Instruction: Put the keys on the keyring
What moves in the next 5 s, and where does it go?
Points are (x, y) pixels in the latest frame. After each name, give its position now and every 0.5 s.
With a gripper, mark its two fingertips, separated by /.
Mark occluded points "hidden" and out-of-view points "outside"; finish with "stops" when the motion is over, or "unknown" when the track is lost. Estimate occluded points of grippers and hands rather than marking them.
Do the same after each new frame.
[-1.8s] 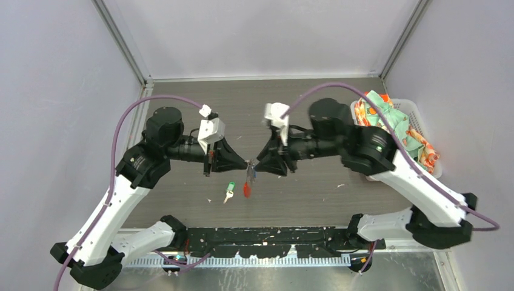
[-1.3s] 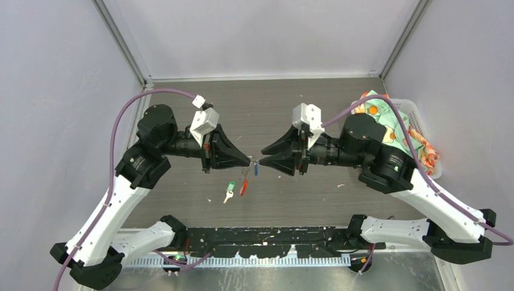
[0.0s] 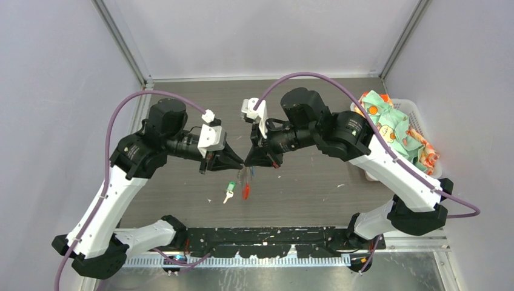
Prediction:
robot's right gripper: (246, 162)/(246, 162) (244, 163)/(244, 163) (244, 164)/(244, 164) (242, 166)/(242, 166) (242, 172)/(242, 165) (267, 170)/(269, 156) (251, 160)/(252, 152) (250, 160)/(250, 158) (251, 156)/(251, 156) (249, 163)/(249, 163) (247, 163)/(247, 163)

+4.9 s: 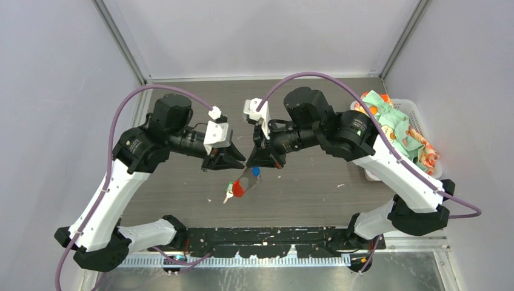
metal keyring holder with red handle: (245, 182) (252, 187) (251, 187) (250, 186) (251, 183) (253, 179) (255, 175) stops
key with blue tag: (256, 171) (255, 173) (255, 173) (255, 173) (256, 169) (258, 163) (260, 157) (260, 153) (261, 158) (258, 164) (260, 164)
robot's left gripper: (245, 161)/(244, 167) (245, 162)/(244, 169) (244, 166)/(243, 174) (244, 165)/(244, 168) (244, 167)/(244, 168) (250, 159)/(250, 159) (252, 154)/(252, 155) stops
robot's right gripper: (248, 163)/(248, 163) (247, 165)/(247, 165) (246, 165)/(246, 165) (246, 166)/(246, 166) (245, 170)/(246, 167) (270, 165)/(272, 153) (260, 158)/(263, 145) (259, 153)/(259, 153) (261, 161)/(261, 159) (264, 153)/(266, 142) (260, 160)/(262, 149)

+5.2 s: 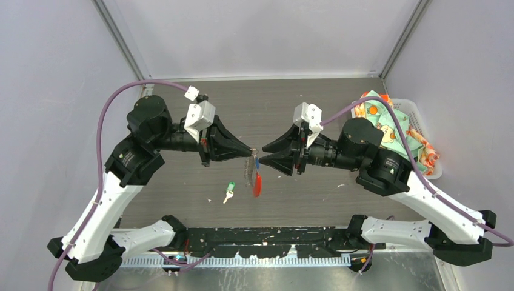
metal keyring holder with red handle: (252, 175) (234, 167) (246, 168) (253, 163) (246, 145) (248, 150) (247, 145) (246, 143) (241, 142) (247, 139) (254, 141)
key with blue tag: (258, 162) (253, 158) (256, 160) (256, 156) (250, 139) hidden (248, 138) hidden (247, 126) (259, 127) hidden
robot's left gripper: (251, 152)/(251, 152) (251, 150)/(251, 151) (250, 151)/(250, 151) (249, 145)/(249, 146) (244, 129)/(244, 129) (241, 126)/(242, 127) (241, 128)/(241, 129) (240, 126)/(240, 127) (239, 125)/(240, 125) (228, 116)/(243, 141) (222, 149)/(228, 178)
robot's right gripper: (259, 159)/(262, 149) (254, 150)/(254, 150) (260, 150)/(260, 150) (264, 161)/(275, 135) (258, 163)/(273, 141) (253, 156)/(254, 155) (246, 167)/(265, 145) (245, 166)/(264, 145) (244, 150)/(244, 150) (253, 150)/(253, 150) (263, 154)/(263, 154)

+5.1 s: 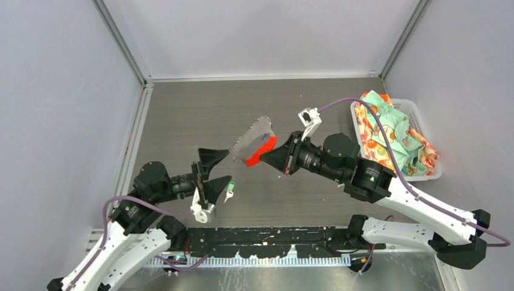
metal keyring holder with red handle: (254, 142) (253, 144) (251, 152) (244, 161) (243, 173) (243, 179) (243, 185) (245, 190) (247, 194) (244, 195) (244, 200)
key with blue tag: hidden (267, 135) (261, 142) (253, 153) (243, 176) (246, 192) (247, 201) (254, 210) (258, 215) (254, 222) (260, 229)
robot's left gripper: (229, 152)/(231, 177) (235, 151)/(235, 162) (239, 155)/(238, 157) (235, 166)/(235, 169) (234, 171)/(234, 173) (236, 177)/(236, 179) (235, 175)/(235, 185) (229, 174)/(228, 185) (224, 172)/(223, 185) (222, 178)/(222, 186) (224, 178)/(225, 182)
robot's right gripper: (262, 155)/(262, 155) (260, 157)/(260, 157) (258, 162)/(258, 162) (256, 156)/(268, 159) (275, 164)/(285, 143) (252, 190)/(252, 163) (245, 176)/(245, 176) (249, 182)/(249, 182) (252, 185)/(252, 185) (247, 187)/(247, 186) (246, 191)/(246, 190)

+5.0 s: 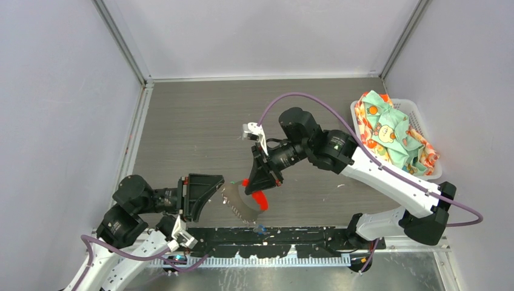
metal keyring holder with red handle: (244, 200) (246, 199) (247, 196) (250, 196) (254, 195) (254, 195) (253, 195) (251, 201) stops
key with blue tag: (260, 229) hidden (263, 226) (266, 225) (267, 220) (263, 221) (264, 220) (263, 226) (260, 227) (261, 228) (253, 226)
robot's left gripper: (224, 178)/(225, 181) (217, 186)/(218, 190) (221, 172)/(222, 186) (227, 165)/(230, 185) (234, 181)/(236, 186) (233, 180)/(234, 183) (233, 180)/(233, 181) (232, 187)/(232, 188) (231, 191)/(231, 192) (230, 190)/(230, 191) (233, 186)/(233, 186)

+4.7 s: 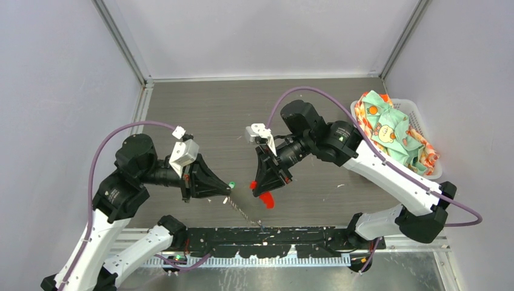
metal keyring holder with red handle: (251, 203) (248, 189) (241, 162) (230, 143) (225, 141) (233, 152) (234, 167) (231, 180) (230, 176) (227, 175) (227, 173)
key with blue tag: (262, 228) (250, 211) (248, 182) hidden hidden hidden hidden (255, 211) hidden (253, 199) (248, 198)
robot's left gripper: (230, 189)/(230, 190) (234, 174)/(234, 175) (221, 149)/(222, 149) (213, 139)/(214, 139) (208, 136)/(208, 136) (201, 137)/(215, 143) (210, 155)/(215, 168) (214, 162)/(218, 176) (216, 164)/(219, 175) (215, 161)/(218, 169) (213, 159)/(215, 164)
robot's right gripper: (254, 194)/(253, 193) (249, 193)/(247, 170) (254, 154)/(269, 131) (222, 168)/(235, 143) (224, 147)/(229, 140) (235, 157)/(237, 155) (241, 182)/(242, 179) (238, 184)/(239, 181) (236, 181)/(236, 179) (230, 181)/(231, 178) (229, 179)/(230, 177)

